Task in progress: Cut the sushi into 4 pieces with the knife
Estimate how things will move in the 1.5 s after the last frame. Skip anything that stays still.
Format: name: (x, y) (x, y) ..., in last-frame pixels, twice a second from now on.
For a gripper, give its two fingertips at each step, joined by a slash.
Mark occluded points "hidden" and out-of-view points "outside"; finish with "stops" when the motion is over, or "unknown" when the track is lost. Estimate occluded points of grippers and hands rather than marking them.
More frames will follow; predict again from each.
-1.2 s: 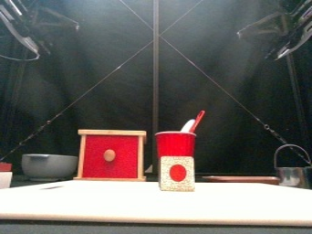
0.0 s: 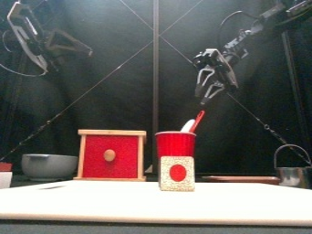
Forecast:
right gripper: (197, 96)/(202, 104) (191, 109)/(201, 116) (192, 116)/(201, 126) (193, 119)/(201, 131)

